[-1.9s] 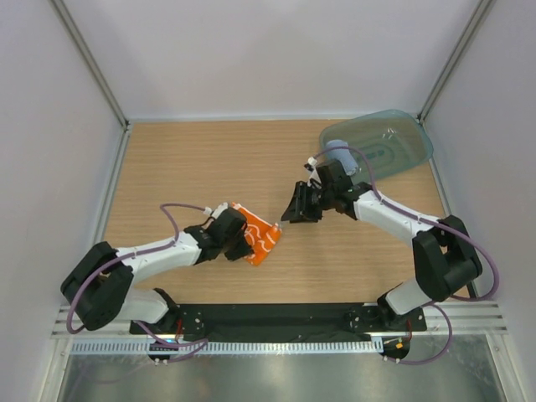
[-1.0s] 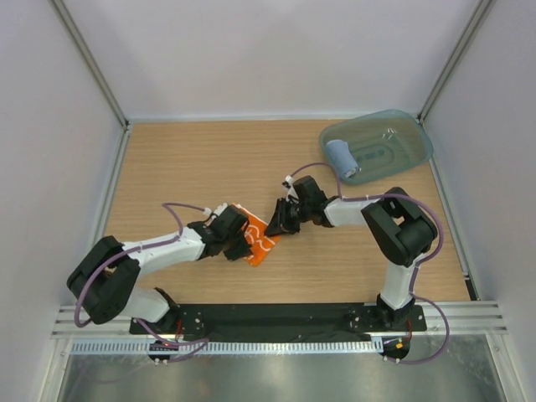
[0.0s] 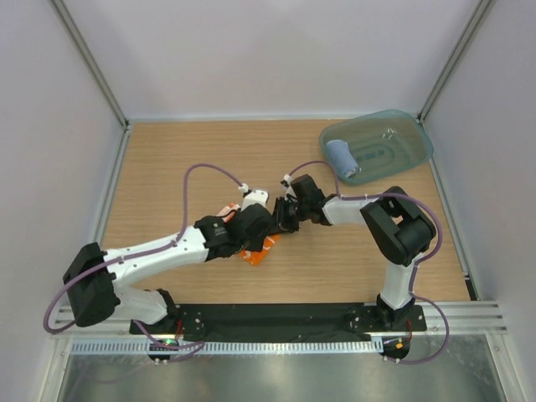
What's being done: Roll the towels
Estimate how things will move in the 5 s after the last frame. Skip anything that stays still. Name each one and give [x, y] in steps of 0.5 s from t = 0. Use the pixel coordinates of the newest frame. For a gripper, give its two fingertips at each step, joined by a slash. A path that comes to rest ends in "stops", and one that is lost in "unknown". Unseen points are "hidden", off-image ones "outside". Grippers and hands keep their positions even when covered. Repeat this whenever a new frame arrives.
robot's left gripper: [251, 237]/[261, 239] [257, 249]/[265, 252] [254, 252]/[264, 255] [252, 254]/[262, 257] [253, 254]/[264, 256] [253, 254]/[265, 257] [256, 255]/[257, 255] [266, 253]/[267, 253] [266, 248]/[266, 247] [262, 244]/[263, 243] [259, 249]/[259, 248]
robot's right gripper: [266, 232]/[268, 233] [266, 231]/[269, 232] [262, 226]/[265, 227] [261, 219]/[264, 219] [291, 186]/[298, 188] [301, 204]/[311, 206] [304, 213]/[314, 215] [302, 217]/[313, 220] [288, 226]/[298, 230] [271, 237]/[281, 240] [260, 233]/[270, 237]

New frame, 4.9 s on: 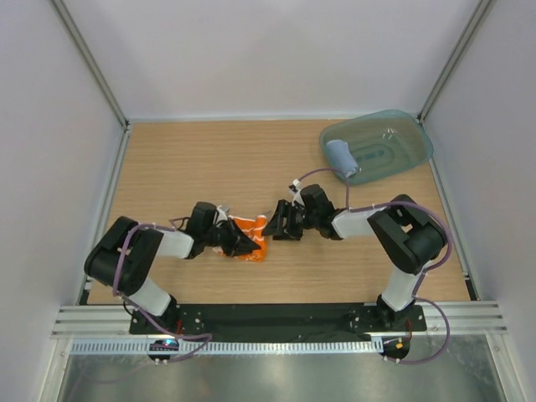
orange patterned towel: [242, 239] [242, 238] [242, 238] [252, 240] [260, 238] [261, 237] [260, 237] [260, 237] [261, 237] [260, 238] [258, 241]
robot's left gripper: [259, 248]/[259, 248] [258, 247]/[258, 247] [246, 244]/[251, 239] [257, 243]/[266, 244] [271, 249]/[279, 252] [271, 247]/[282, 250] [269, 250]/[279, 252] [269, 251]/[279, 253] [272, 249]/[279, 250] [274, 250]/[277, 250] [268, 256]/[271, 256]
robot's right gripper: [262, 234]/[273, 237] [256, 235]/[262, 237] [260, 233]/[263, 234] [269, 234]/[272, 235] [273, 235]/[277, 236] [276, 236]/[279, 236] [274, 234]/[279, 235] [273, 232]/[279, 233] [273, 230]/[280, 232] [277, 225]/[292, 229] [283, 195]/[303, 202]

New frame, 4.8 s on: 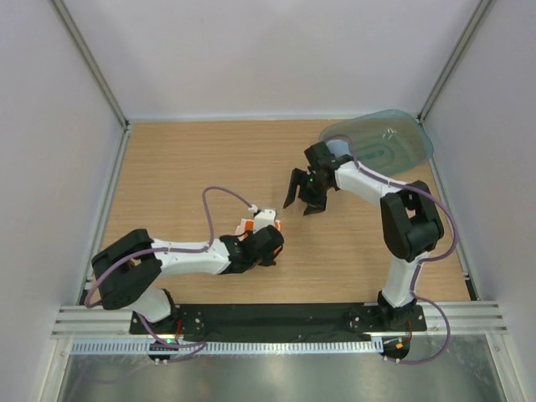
orange patterned towel: [259, 240] [258, 244] [255, 245] [252, 245] [251, 245] [257, 243] [261, 242] [263, 241] [264, 241] [264, 244] [267, 248]
robot's left gripper: [270, 254]/[272, 255] [266, 257]/[268, 257] [262, 257]/[263, 256] [261, 256]/[263, 255] [260, 256]/[262, 255] [244, 251]/[254, 250] [258, 255]/[271, 259] [260, 255]/[271, 259] [266, 257]/[267, 258] [265, 261]/[267, 262] [262, 264]/[263, 264]
robot's right gripper: [285, 207]/[304, 214] [283, 192]/[303, 199] [284, 218]/[301, 226] [267, 236]/[280, 242] [261, 243]/[265, 245] [268, 240]/[272, 240] [269, 241]/[273, 242] [272, 242]/[276, 243] [272, 242]/[277, 243] [268, 224]/[280, 226] [283, 205]/[297, 209]

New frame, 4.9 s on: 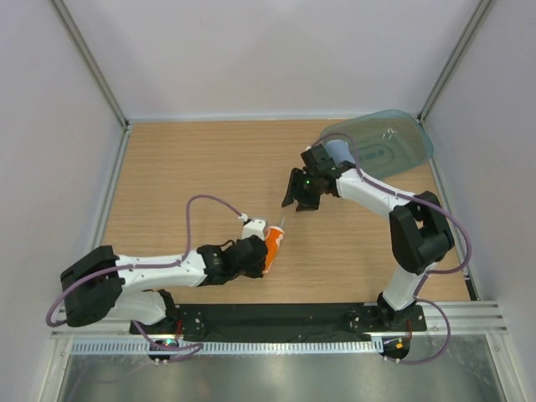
orange patterned towel: [268, 249] [257, 242] [251, 237] [249, 234] [245, 231] [240, 230] [241, 230] [251, 221] [296, 188] [363, 133] [369, 163]
robot's left gripper: [262, 264]/[263, 264] [251, 258]/[252, 257] [248, 252]/[249, 252] [247, 251]/[248, 250] [242, 246]/[243, 245] [240, 246]/[241, 244] [235, 247]/[237, 244] [227, 248]/[234, 243] [220, 238]/[228, 233] [217, 235]/[224, 231] [217, 235]/[224, 231]
robot's right gripper: [283, 205]/[297, 209] [282, 211]/[295, 216] [270, 225]/[281, 230] [252, 239]/[264, 242] [242, 238]/[252, 240] [239, 232]/[246, 236] [239, 233]/[242, 235] [251, 226]/[255, 227] [295, 190]/[299, 190] [371, 129]/[376, 131] [369, 160]/[373, 161]

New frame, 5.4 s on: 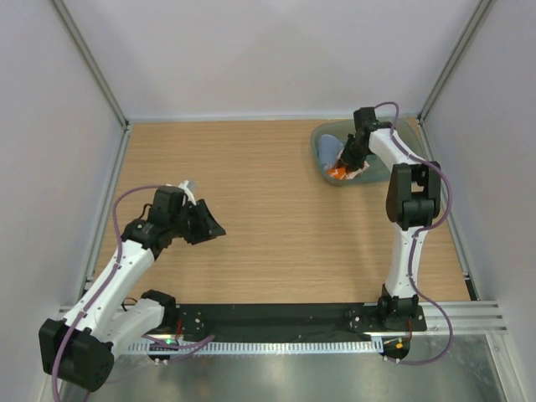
orange patterned towel: [346, 166] [341, 163] [339, 137] [339, 155] stops
rolled blue towel: [330, 153] [320, 155] [319, 156] stops
translucent teal bin: [367, 151] [356, 152] stops
robot's left gripper: [217, 235]/[224, 231] [217, 235]/[224, 231] [217, 235]/[225, 231] [218, 236]/[226, 233] [219, 236]/[226, 233] [219, 236]/[227, 232] [219, 235]/[227, 232] [219, 235]/[226, 232] [219, 235]/[227, 232] [211, 236]/[230, 228] [189, 211]/[214, 202]
robot's right gripper: [337, 169]/[342, 171] [338, 168]/[342, 170] [339, 139]/[341, 141] [337, 160]/[339, 163] [335, 162]/[338, 163] [333, 161]/[337, 161] [332, 160]/[352, 159] [332, 155]/[357, 155] [330, 153]/[356, 153] [323, 158]/[351, 157] [307, 182]/[334, 176]

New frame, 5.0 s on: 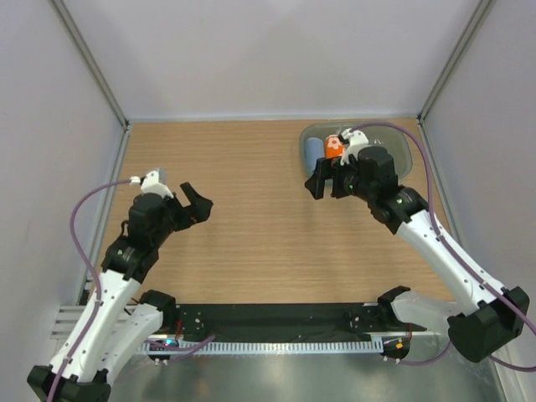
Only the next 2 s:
robot's left gripper: [185, 209]/[211, 201] [149, 221]/[176, 208] [152, 212]/[179, 203] [157, 199]/[184, 193] [159, 198]/[186, 193]
robot's right gripper: [307, 182]/[333, 176] [304, 191]/[327, 187] [300, 195]/[322, 191] [299, 201]/[321, 196] [304, 198]/[326, 193]

